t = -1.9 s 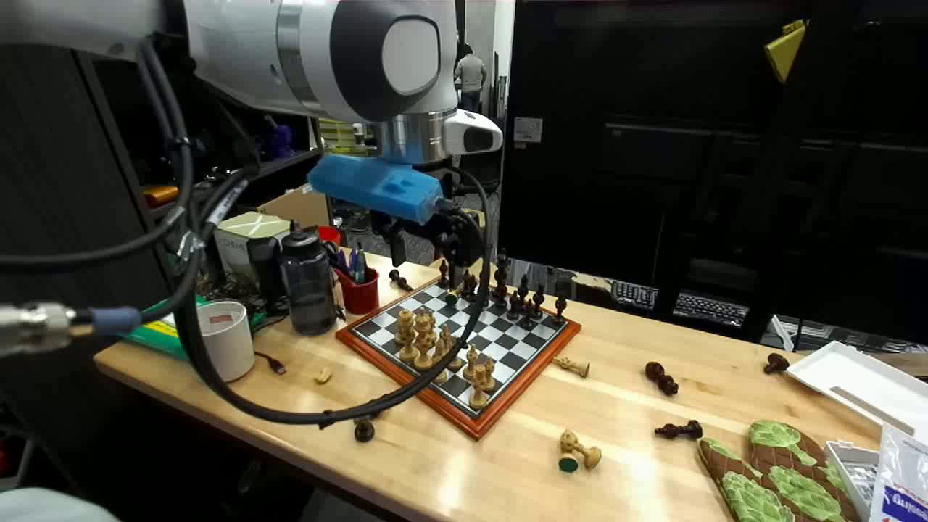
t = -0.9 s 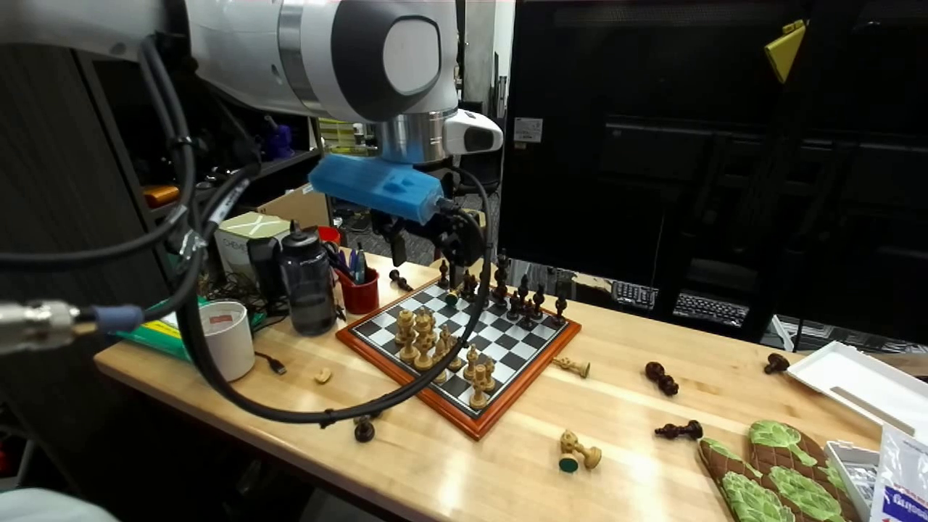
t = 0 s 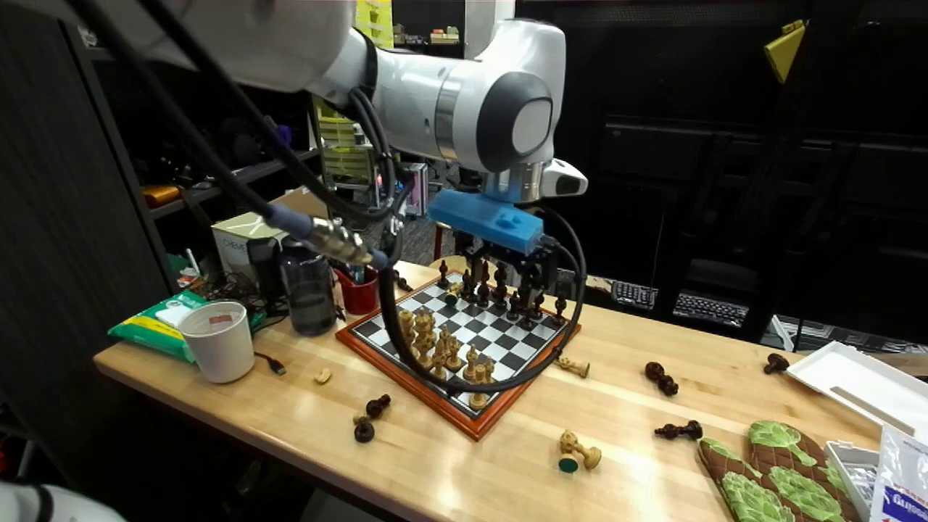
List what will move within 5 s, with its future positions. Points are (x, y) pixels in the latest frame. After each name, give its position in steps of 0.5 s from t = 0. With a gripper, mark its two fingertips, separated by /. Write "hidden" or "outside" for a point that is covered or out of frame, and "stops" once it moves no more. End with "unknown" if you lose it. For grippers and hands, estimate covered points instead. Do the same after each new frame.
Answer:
gripper: (526, 306)/(478, 285) (549, 318)/(507, 292) (557, 320)/(515, 294) (557, 326)/(516, 299) (560, 340)/(526, 309) (573, 351)/(548, 317) (575, 355)/(551, 321) (573, 367)/(553, 333) (576, 369)/(560, 336) (575, 375)/(564, 341) (575, 374)/(569, 341)

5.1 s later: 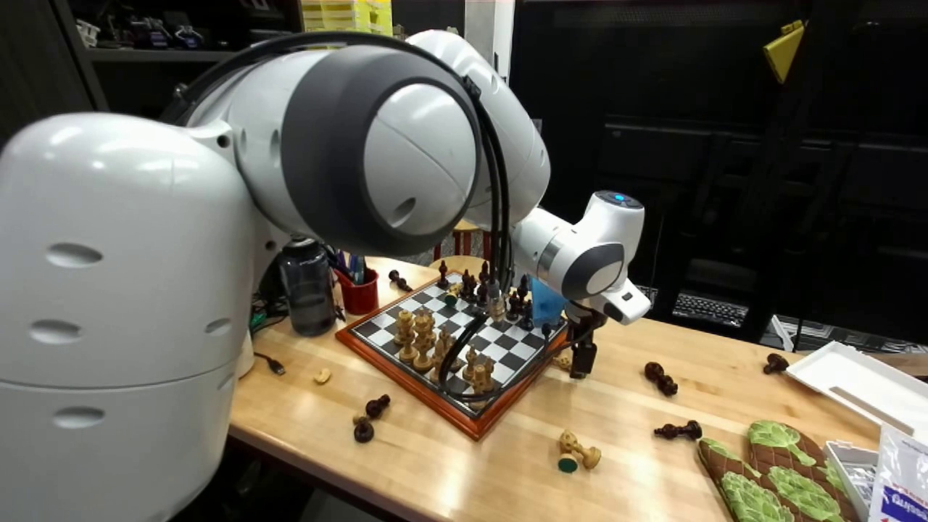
gripper: (575, 376)/(570, 343) (577, 374)/(575, 342) (577, 375)/(575, 342) (574, 378)/(575, 347) (570, 369)/(572, 341) (567, 364)/(569, 339) (570, 365)/(573, 339) (567, 367)/(571, 341) (566, 373)/(570, 347) (571, 374)/(573, 357) (577, 370)/(577, 362)

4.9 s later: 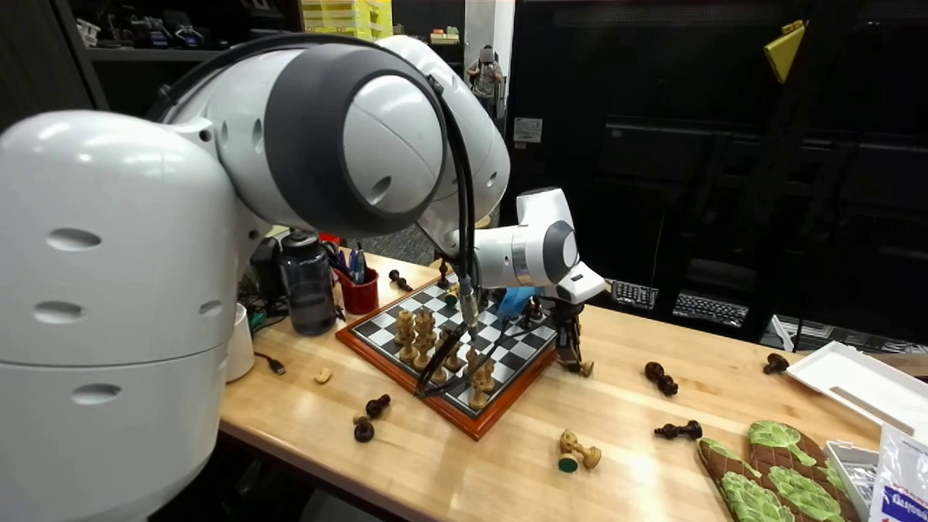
light wooden chess piece: (577, 367) (589, 365) (597, 357) (585, 341) (570, 343) (570, 353) (569, 361) stops
gripper: (576, 370)/(577, 362) (586, 370)/(587, 361) (594, 363)/(595, 354) (579, 345)/(580, 335) (568, 353)/(571, 343) (563, 360)/(568, 351) (566, 362)/(571, 351) (565, 372)/(577, 342) (566, 372)/(573, 334) (574, 359)/(570, 321) (580, 342)/(561, 312)

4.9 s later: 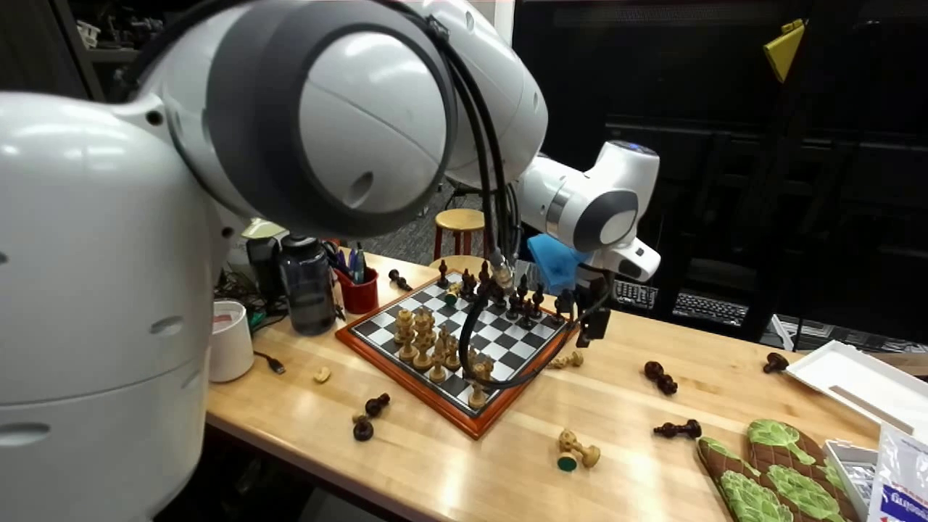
gripper: (581, 347)/(565, 315) (584, 344)/(560, 319) (583, 356)/(563, 328) (582, 357)/(564, 329) (583, 359)/(566, 330) (580, 365)/(567, 336) (581, 371)/(570, 340) (581, 375)/(573, 348) (583, 367)/(580, 356) (588, 367)/(584, 356) (608, 371)/(604, 360)

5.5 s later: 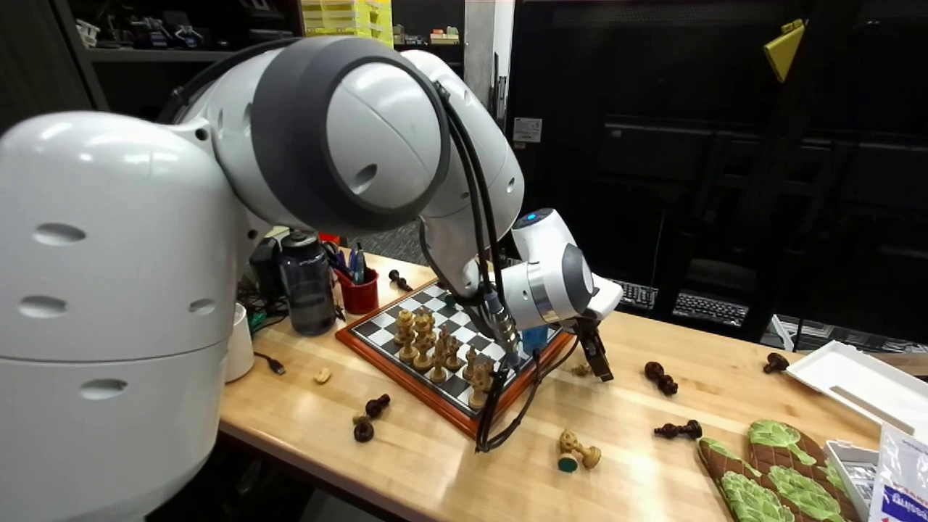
light wooden chess piece: (589, 370) (590, 370) (591, 370) (589, 365) (584, 358) (580, 350) (572, 347) (563, 344) (559, 351) (558, 362) (561, 364)
gripper: (609, 377)/(601, 352) (596, 381)/(586, 349) (596, 377)/(591, 359) (593, 371)/(590, 363) (582, 364)/(580, 356) (581, 356)/(580, 348) (568, 348)/(567, 339) (560, 351)/(561, 342) (554, 361)/(556, 351) (550, 373)/(552, 364) (552, 372)/(555, 363)

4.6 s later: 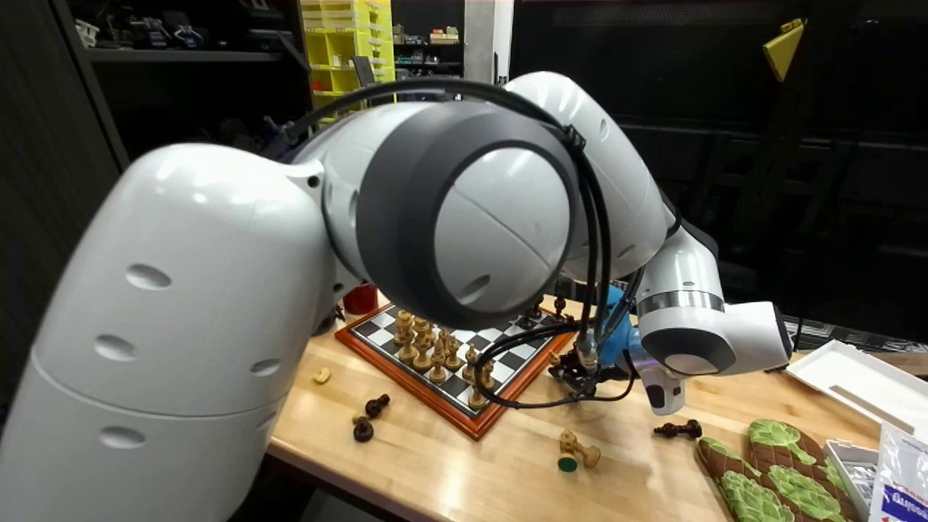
gripper: (549, 372)/(552, 363) (553, 371)/(556, 363) (556, 374)/(563, 352) (560, 379)/(570, 341) (569, 377)/(572, 339) (587, 355)/(578, 320) (597, 340)/(580, 312) (597, 341)/(578, 315) (596, 345)/(572, 319) (613, 349)/(579, 326) (604, 349)/(566, 325)

